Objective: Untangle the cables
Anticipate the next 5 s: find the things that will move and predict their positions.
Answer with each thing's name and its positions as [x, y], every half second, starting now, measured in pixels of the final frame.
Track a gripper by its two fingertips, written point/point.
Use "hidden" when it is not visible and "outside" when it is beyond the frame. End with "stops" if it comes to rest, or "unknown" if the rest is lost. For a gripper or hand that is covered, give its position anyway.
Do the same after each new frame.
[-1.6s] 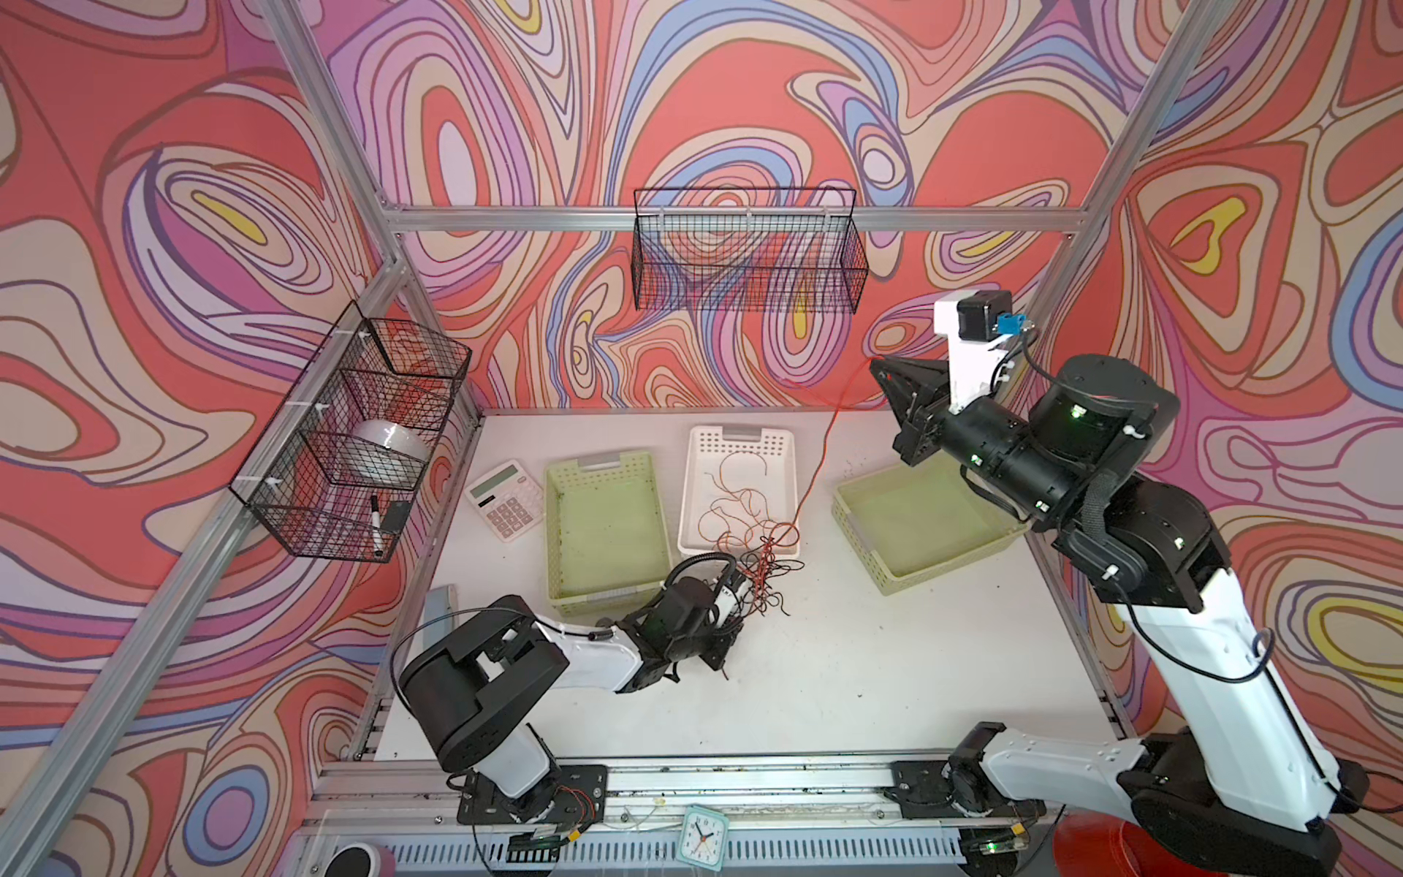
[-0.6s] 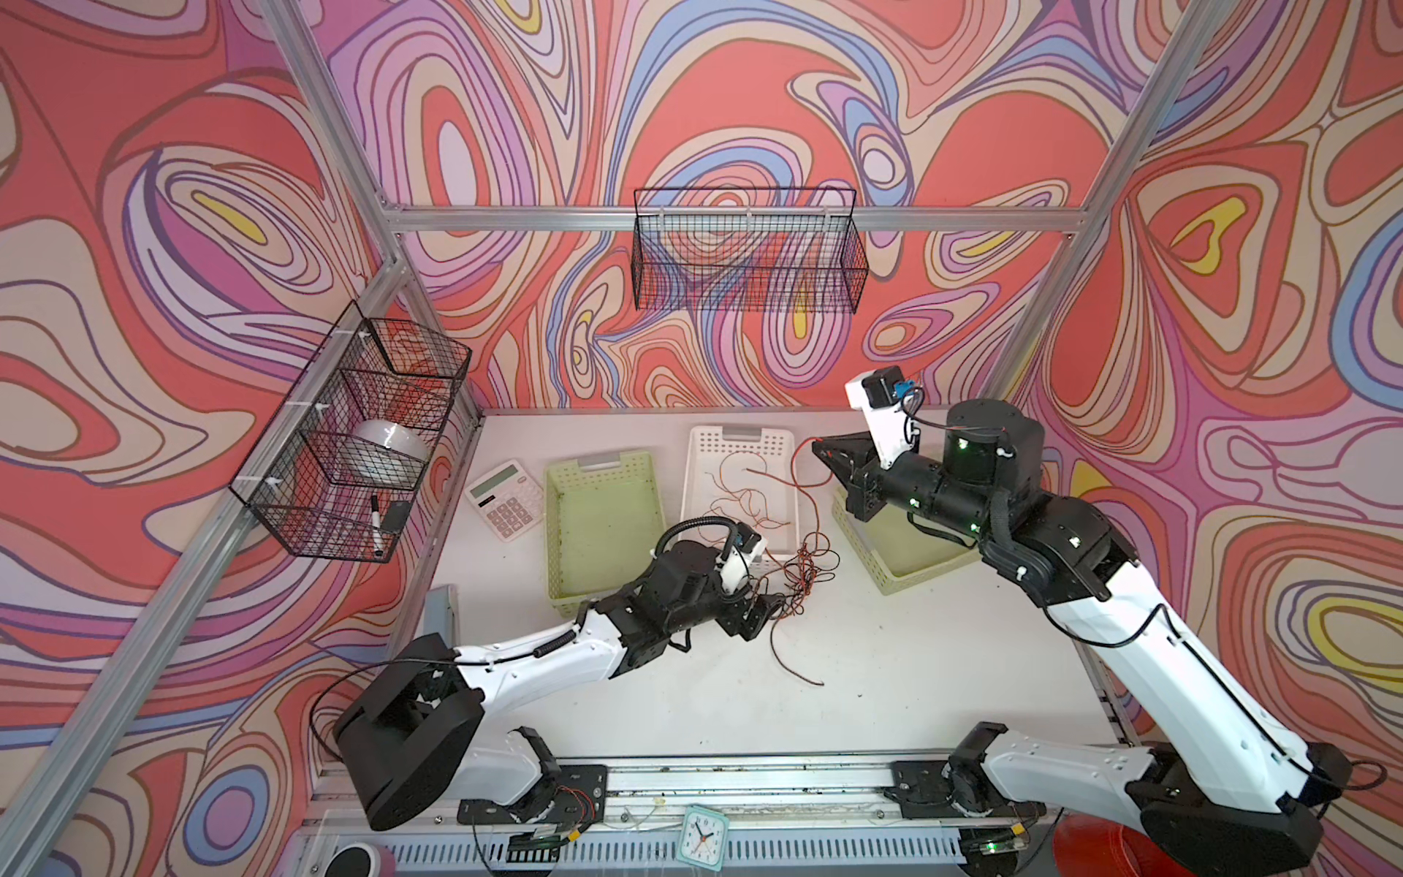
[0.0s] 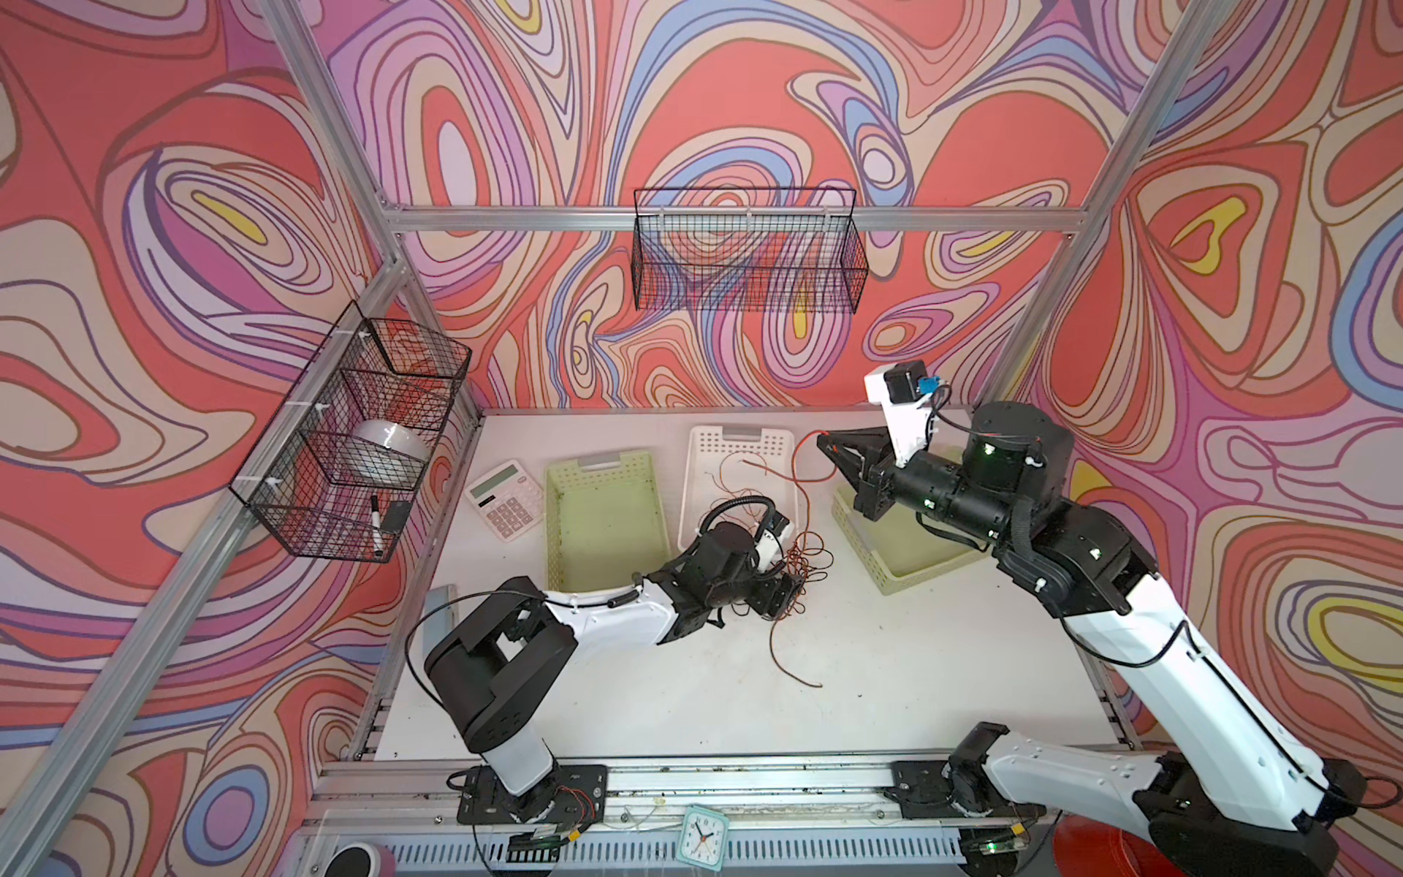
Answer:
tangle of red, orange and black cables: [798, 566] [785, 570] [772, 574] [769, 574] [761, 577] [752, 592] [761, 579] [766, 570] [759, 565] [751, 555] [748, 544]
robot's left gripper: [772, 555]/[804, 582] [775, 579]/[776, 580] [732, 596]/[734, 597] [729, 592]/[730, 593] [717, 570]/[752, 600] [758, 519]/[783, 541] [784, 500]/[785, 501] [796, 488]/[797, 490] [788, 486]/[789, 487] [771, 479]/[772, 481] [758, 462]/[759, 464]
robot's right gripper: [819, 439]/[819, 439] [870, 430]/[870, 430] [942, 413]/[942, 413] [940, 422]/[940, 422] [824, 434]/[824, 434] [811, 439]/[811, 439] [845, 496]/[877, 472] [822, 538]/[858, 521] [804, 556]/[835, 545] [832, 569]/[869, 564] [833, 581]/[870, 577]

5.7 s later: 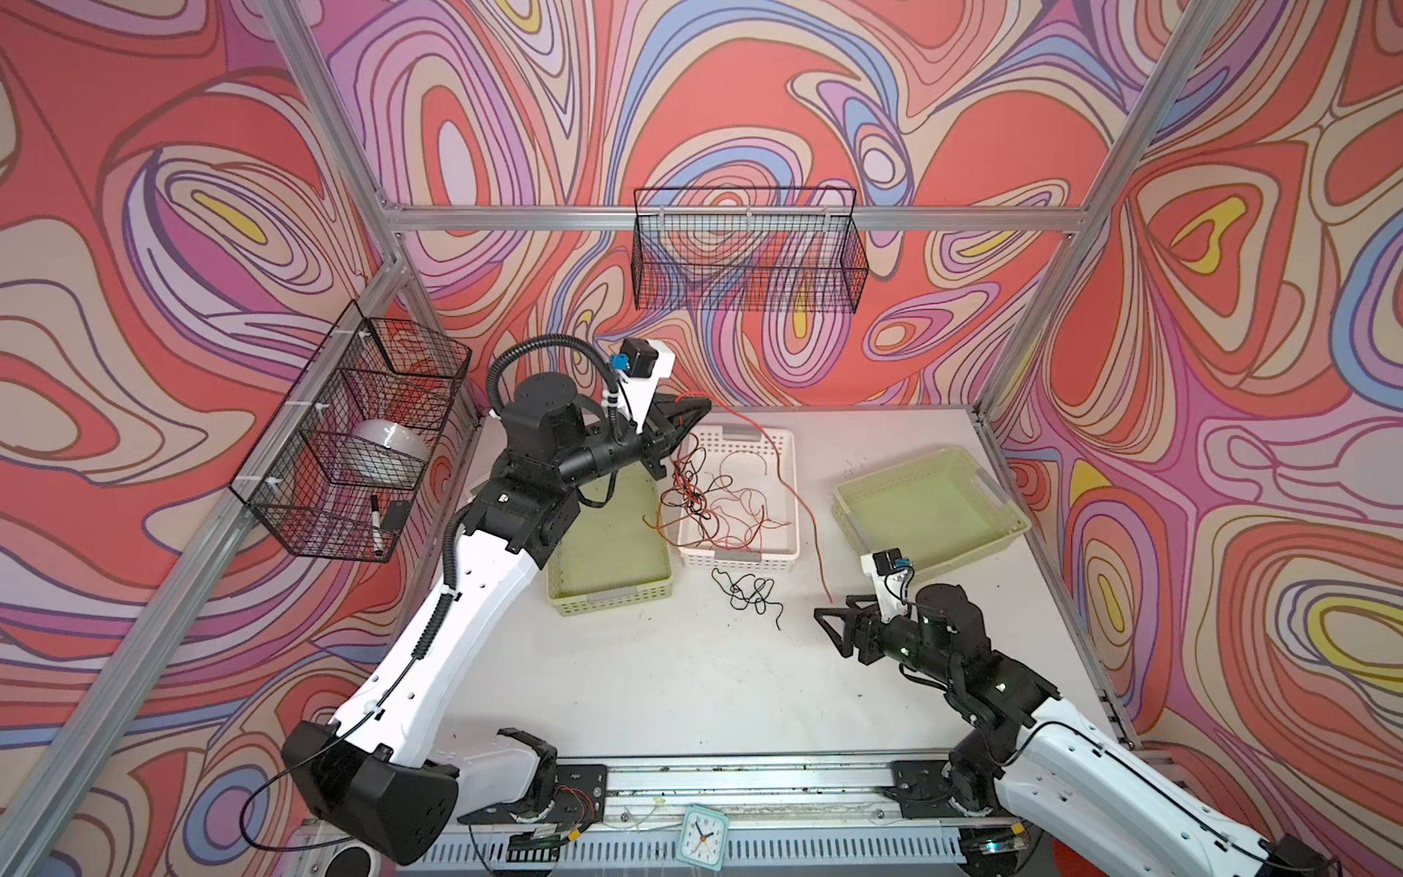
tangle of red, orange and black cables: [706, 487] [724, 516] [734, 546] [751, 571] [748, 568] [750, 586] [753, 591] [752, 597] [755, 602] [763, 608] [762, 557]
robot's left gripper: [710, 405]/[711, 407] [730, 435]/[730, 436] [753, 480]/[754, 481] [774, 493]/[774, 494] [761, 490]/[761, 491] [775, 506]/[776, 507] [790, 518]/[791, 519] [793, 516]/[794, 517] [800, 521]/[801, 522] [800, 525]/[801, 526] [793, 467]/[794, 468]
robot's right gripper: [815, 612]/[844, 601] [855, 577]/[890, 574] [796, 533]/[819, 522] [778, 537]/[801, 525] [826, 540]/[849, 529] [769, 547]/[787, 546] [755, 539]/[774, 547] [746, 565]/[762, 572] [739, 582]/[747, 586] [762, 605]/[762, 605] [801, 642]/[801, 642]

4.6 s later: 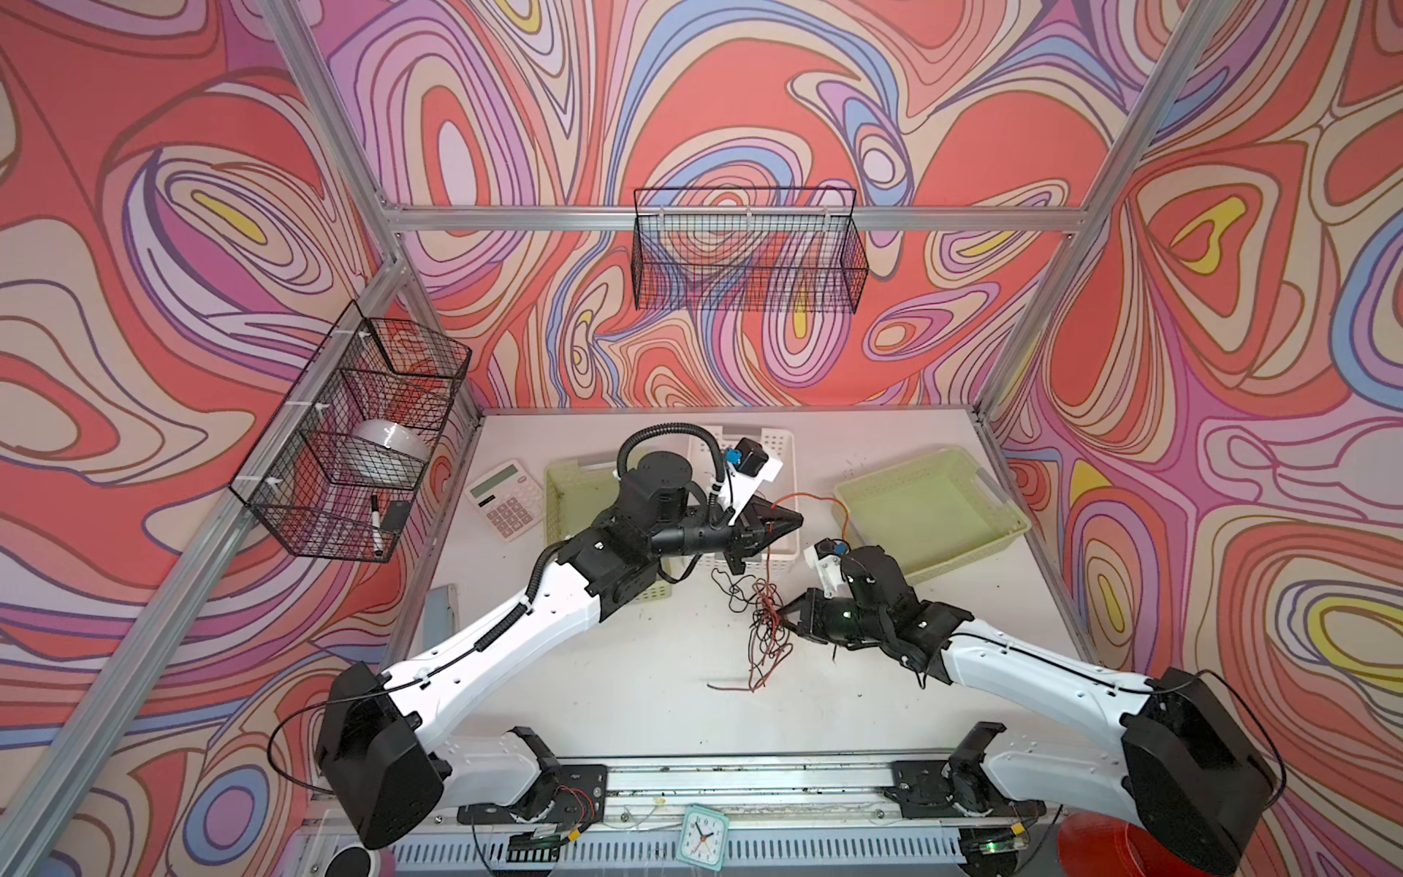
tangle of red, orange and black cables: [765, 610] [761, 537] [754, 580] [754, 584] [752, 567] [752, 553] [761, 554] [770, 556] [785, 554] [807, 546] [811, 561]
robot's left gripper: [800, 520]/[801, 521] [789, 448]/[790, 450] [788, 487]/[789, 489] [793, 498]/[794, 499] [792, 479]/[793, 480] [765, 440]/[766, 441] [789, 464]/[790, 465] [808, 475]/[809, 476] [807, 464]/[808, 465] [753, 523]/[753, 524] [696, 612]/[717, 631]
robot's right gripper: [774, 617]/[774, 617] [806, 641]/[806, 641] [779, 575]/[795, 562] [749, 583]/[767, 564] [749, 595]/[749, 595] [750, 597]/[750, 597] [776, 601]/[802, 585] [754, 601]/[781, 587] [766, 579]/[766, 579] [828, 575]/[828, 575] [842, 572]/[842, 572]

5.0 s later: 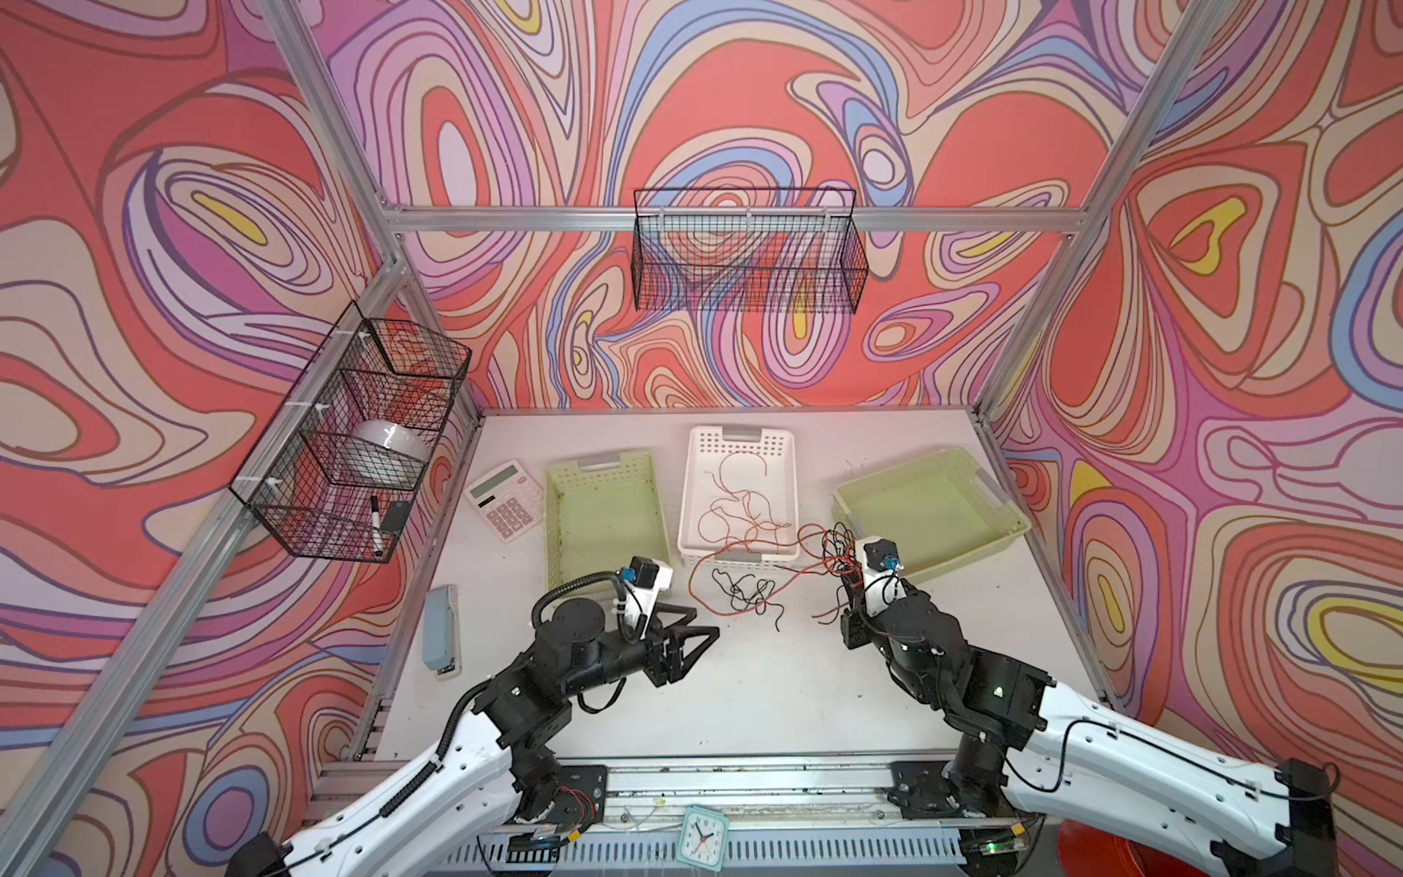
tangle of red, orange and black cables: [811, 561] [804, 566] [774, 584] [775, 584] [774, 585] [755, 599] [752, 606] [752, 599] [752, 588] [754, 591] [764, 590]
robot's left gripper: [696, 612]/[717, 631] [665, 573]/[712, 602] [764, 517]/[798, 552] [802, 552]/[803, 553] [774, 541]/[775, 542] [779, 557]/[780, 558] [778, 557]/[779, 558] [771, 555]/[772, 556] [734, 543]/[735, 544] [726, 529]/[749, 552] [726, 562]/[754, 586]
robot's right gripper: [842, 572]/[842, 572] [834, 571]/[834, 571] [817, 580]/[817, 580] [817, 573]/[817, 573] [825, 578]/[853, 563] [778, 573]/[801, 559] [771, 580]/[786, 572] [785, 571]/[785, 571] [792, 560]/[792, 560] [793, 572]/[793, 572] [794, 573]/[794, 573]

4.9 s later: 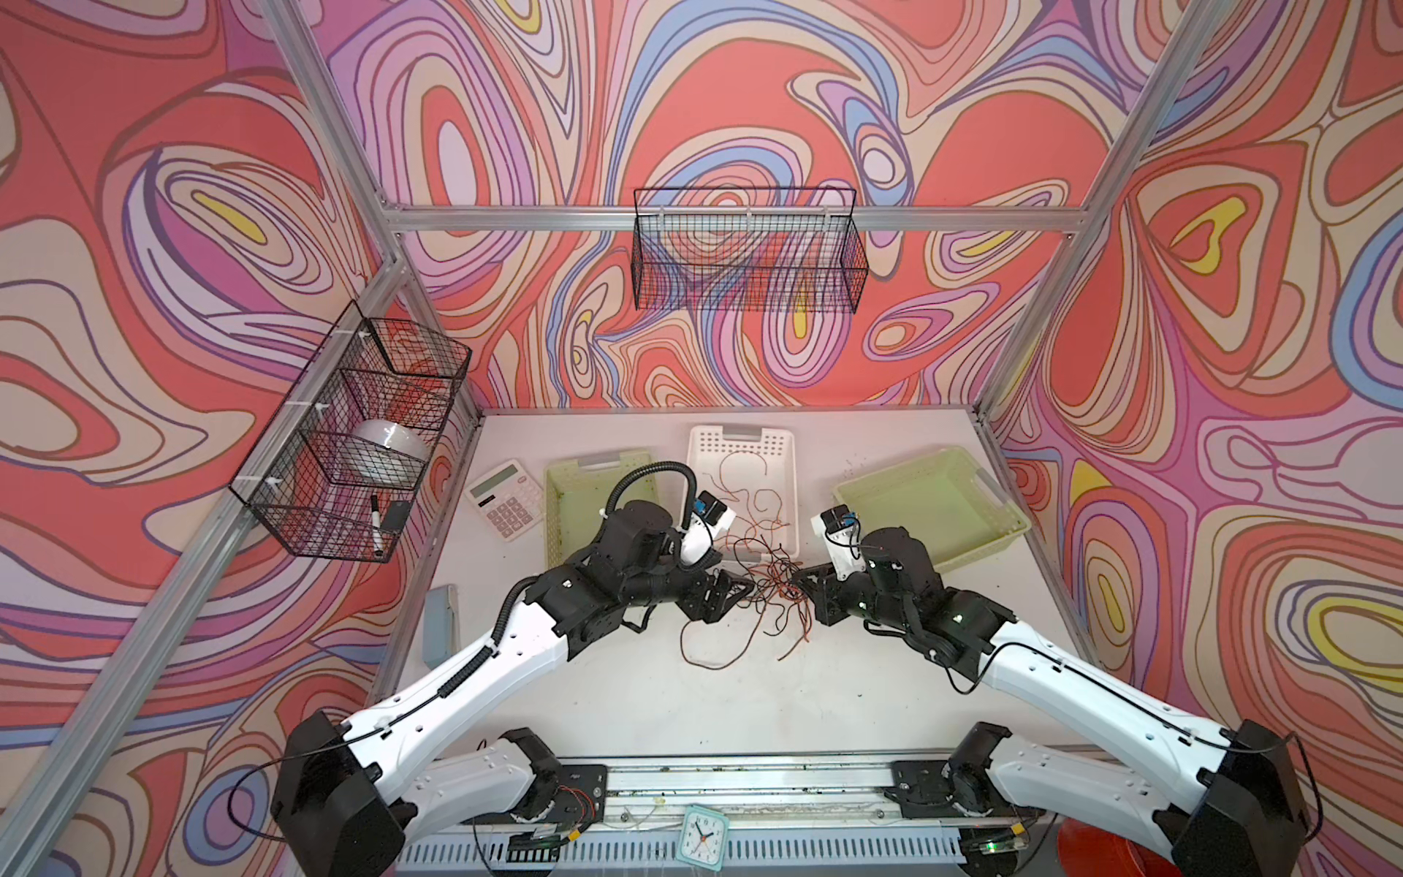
tangle of red, orange and black cables: [763, 592] [767, 584] [767, 577] [765, 570] [763, 587] [769, 582] [768, 584] [762, 590] [750, 591] [739, 612] [741, 613]
robot's left gripper: [722, 559]/[752, 585] [722, 576]/[750, 596] [758, 564]/[784, 580] [782, 567]/[785, 569] [786, 569]/[787, 570] [774, 581]/[775, 583] [742, 586]/[743, 588] [705, 571]/[706, 572] [665, 564]/[666, 565] [686, 569]/[687, 570] [709, 565]/[710, 566]
robot's right gripper: [795, 577]/[795, 577] [801, 570]/[801, 570] [795, 564]/[795, 564] [796, 559]/[796, 559] [789, 551]/[796, 549] [814, 545]/[814, 545] [869, 544]/[869, 544] [901, 572]/[901, 572] [879, 577]/[879, 577] [821, 584]/[859, 582] [753, 581]/[781, 564]

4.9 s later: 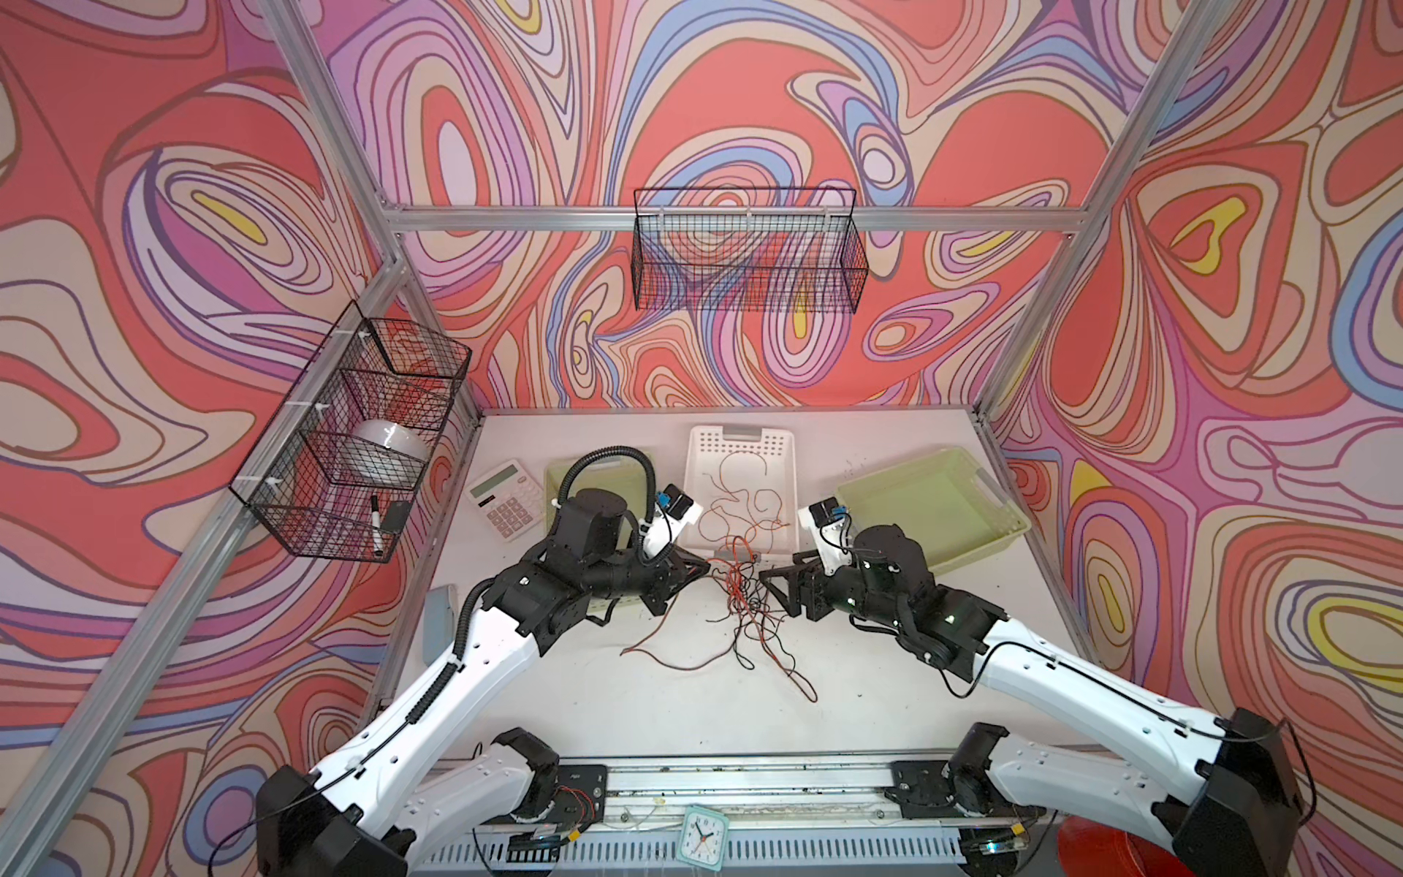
tangle of red, orange and black cables: [741, 614] [745, 607] [747, 605] [746, 579] [734, 557] [731, 572] [732, 581] [734, 583] [733, 576] stops
robot's left gripper: [707, 566]/[708, 567] [719, 560]/[720, 562] [719, 557]/[720, 558] [709, 534]/[710, 536] [684, 485]/[685, 487] [706, 506]/[707, 508] [721, 515]/[722, 516] [725, 514]/[726, 515] [718, 501]/[720, 502] [713, 487]/[714, 488] [722, 494]/[723, 495]
robot's right gripper: [761, 575]/[791, 560] [747, 577]/[756, 570] [752, 575]/[756, 571] [796, 558]/[796, 558] [848, 613]/[848, 613] [815, 553]/[845, 546] [754, 553]/[773, 532] [757, 549]/[757, 549] [766, 587]/[766, 587] [828, 625]/[829, 625] [781, 570]/[808, 551]

